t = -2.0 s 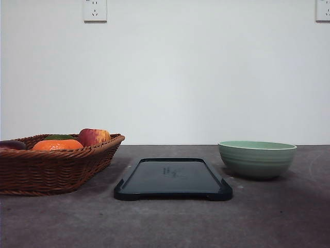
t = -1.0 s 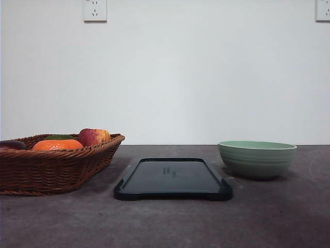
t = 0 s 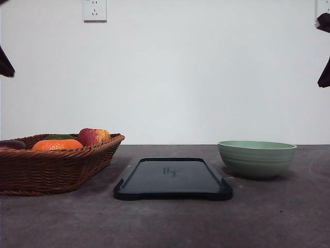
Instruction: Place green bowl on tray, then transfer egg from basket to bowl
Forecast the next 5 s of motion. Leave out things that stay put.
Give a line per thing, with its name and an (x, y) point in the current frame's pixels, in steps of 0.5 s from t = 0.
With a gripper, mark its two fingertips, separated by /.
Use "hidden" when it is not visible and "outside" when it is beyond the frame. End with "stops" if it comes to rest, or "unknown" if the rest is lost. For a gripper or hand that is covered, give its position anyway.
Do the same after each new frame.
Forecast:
green bowl: (257, 160) (257, 160) (257, 160) (257, 160) (257, 160) (252, 130) (193, 102) (167, 139) (170, 157) (168, 157) (167, 158)
robot's left gripper: (12, 70)/(12, 70) (11, 82)/(31, 72) stops
robot's right gripper: (320, 86)/(320, 86) (307, 84)/(327, 89) (295, 88)/(310, 93) (286, 132)/(300, 137) (283, 152)/(289, 153) (287, 136)/(287, 136) (221, 97)/(221, 97) (191, 130)/(191, 130) (191, 150)/(196, 151) (189, 117)/(199, 120) (213, 105)/(222, 108)

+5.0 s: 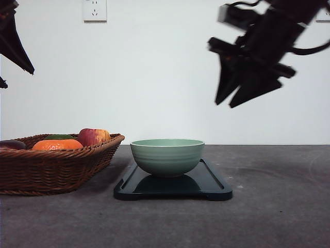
brown egg: hidden hidden hidden hidden hidden hidden hidden (54, 107) (108, 72) (155, 106) (166, 143)
robot's left gripper: (11, 82)/(31, 72) (11, 83)/(31, 73) (27, 101)/(49, 93) (46, 127)/(68, 125) (49, 153)/(71, 152) (49, 165)/(70, 164) (55, 165)/(67, 164) (55, 132)/(67, 132) (111, 68)/(122, 64) (165, 104)/(176, 101) (174, 150)/(185, 150)
robot's right gripper: (213, 105)/(222, 108) (269, 114)/(280, 116) (269, 99)/(280, 102) (272, 104)/(283, 107) (272, 104)/(283, 107) (272, 104)/(283, 107) (273, 104)/(283, 107) (273, 104)/(284, 107) (273, 104)/(283, 107) (273, 104)/(283, 107) (274, 107)/(285, 110)

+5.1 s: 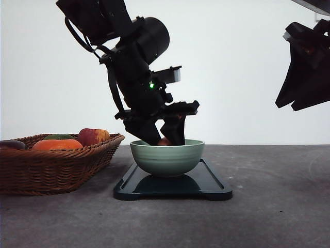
robot's left gripper: (174, 153)/(185, 154) (172, 164)/(187, 165) (173, 139)/(190, 139) (141, 107)/(157, 103) (72, 80)/(90, 75) outside/(14, 105) outside outside outside outside outside
robot's right gripper: (275, 107)/(286, 110) (275, 107)/(286, 110) (275, 107)/(286, 110) (275, 108)/(286, 110) (275, 108)/(286, 110) (275, 108)/(286, 110) (281, 111)/(282, 111) stops

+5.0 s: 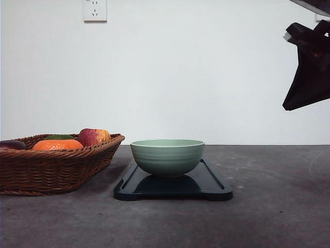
robot's right gripper: (281, 110)/(281, 110) (285, 108)/(285, 108) outside outside outside stops

